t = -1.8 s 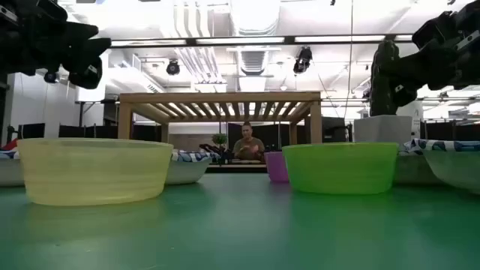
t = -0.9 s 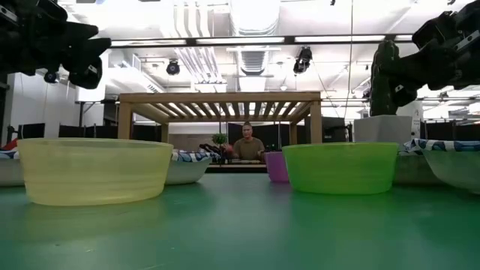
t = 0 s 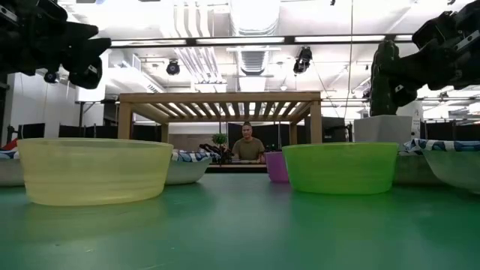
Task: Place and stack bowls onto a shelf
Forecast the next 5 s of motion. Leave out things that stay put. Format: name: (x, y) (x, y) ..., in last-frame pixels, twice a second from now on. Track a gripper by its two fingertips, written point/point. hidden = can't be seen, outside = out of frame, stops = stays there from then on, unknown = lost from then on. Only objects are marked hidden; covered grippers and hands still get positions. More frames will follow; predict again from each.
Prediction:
robot's left gripper: (106, 41)/(95, 32) (106, 41)/(96, 32) (106, 41)/(96, 32) (106, 41)/(96, 32) (106, 41)/(95, 32) (108, 37)/(97, 28) outside outside (173, 16)/(172, 7) (174, 87)/(173, 82) (186, 138)/(186, 139)
robot's right gripper: (378, 84)/(378, 84) (378, 84)/(378, 84) (378, 84)/(378, 84) (378, 84)/(378, 84) (370, 84)/(370, 84) (367, 84)/(366, 84) (360, 62)/(360, 62) (352, 34)/(352, 34) (342, 43)/(342, 43) stops

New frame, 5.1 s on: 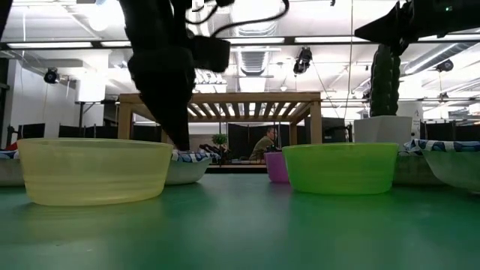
paper bowl with blue patterned rim: (177, 167) (177, 167) (189, 167) (215, 97) (232, 44) (211, 48) (189, 77) (184, 87) stops
robot's left gripper: (184, 147)/(185, 150) (185, 161)/(186, 165) (185, 162)/(185, 162) (193, 86)/(193, 86) outside (207, 35)/(207, 35) (185, 70)/(185, 70) (186, 74)/(187, 76) (188, 40)/(189, 39) (168, 18)/(167, 17) (144, 13)/(144, 11)
robot's right gripper: (345, 44)/(345, 44) (345, 44)/(345, 44) (345, 45)/(345, 45) (345, 45)/(345, 45) (345, 48)/(345, 48) (346, 48)/(346, 48) (346, 49)/(346, 49) (346, 49)/(346, 49) (340, 62)/(340, 62) (317, 43)/(317, 43) (315, 33)/(315, 33)

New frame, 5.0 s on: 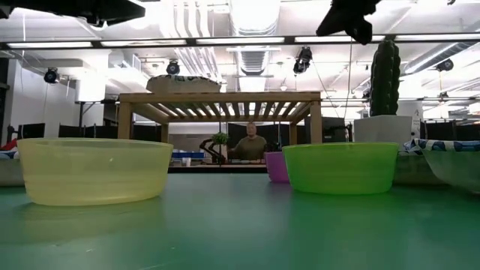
green plastic bowl: (341, 168) (341, 168) (341, 168) (341, 168) (341, 168) (341, 168) (341, 168) (341, 168) (341, 168) (332, 166) (287, 103)
robot's right gripper: (315, 33)/(315, 33) (315, 26)/(315, 26) (320, 30)/(320, 30) (340, 49)/(340, 50) (334, 78)/(334, 80) (319, 76)/(326, 89) (312, 62)/(317, 81) (313, 107)/(314, 117) (328, 172)/(328, 175) (321, 165)/(321, 165) (274, 75)/(274, 75)

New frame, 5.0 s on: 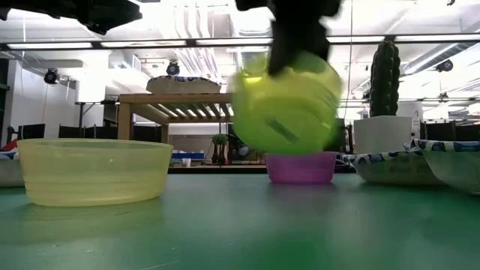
green plastic bowl: (287, 103) (215, 12) (264, 29) (253, 78) (256, 91) stops
robot's right gripper: (274, 75)/(274, 75) outside (256, 18)/(256, 18) (247, 74)/(247, 74) (250, 87)/(250, 87) (248, 80)/(251, 80) (234, 33)/(237, 38) (246, 20)/(250, 30) (295, 112)/(292, 113) (295, 144)/(293, 142) (299, 169)/(297, 166)

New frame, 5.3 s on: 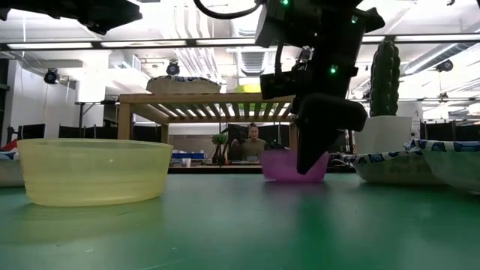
purple plastic bowl: (294, 166) (292, 167) (292, 167) (289, 165) (265, 111) (228, 22) (250, 53) (259, 70) (257, 80) (257, 88) (257, 88)
robot's right gripper: (298, 169)/(298, 168) (271, 133)/(271, 132) (283, 145)/(283, 141) (287, 163)/(287, 162) (239, 99)/(239, 99) (226, 8)/(226, 8) (251, 51)/(251, 51) (253, 55)/(253, 55) (254, 56)/(255, 56) (248, 49)/(249, 51) (240, 18)/(239, 21)

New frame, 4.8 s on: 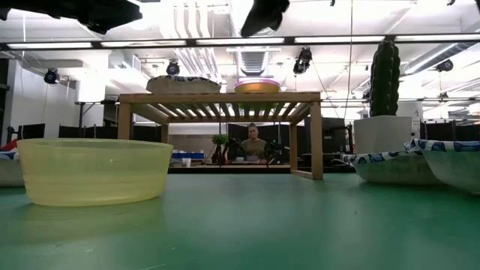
paper bowl with blue patterned rim: (31, 167) (31, 167) (31, 167) (31, 167) (31, 167) (31, 167) (31, 167) (49, 140) (95, 74) (130, 53) (159, 60)
robot's left gripper: (141, 14)/(138, 9) (141, 10)/(138, 2) (148, 7)/outside outside (63, 108)/(69, 103) (56, 148)/(66, 149) (55, 166)/(60, 170) (53, 164)/(53, 164) (41, 83)/(41, 83) outside (174, 46)/(174, 46)
robot's right gripper: (245, 31)/(245, 34) (254, 17)/(253, 19) (311, 2)/(309, 5) outside (329, 1)/(326, 3) stops

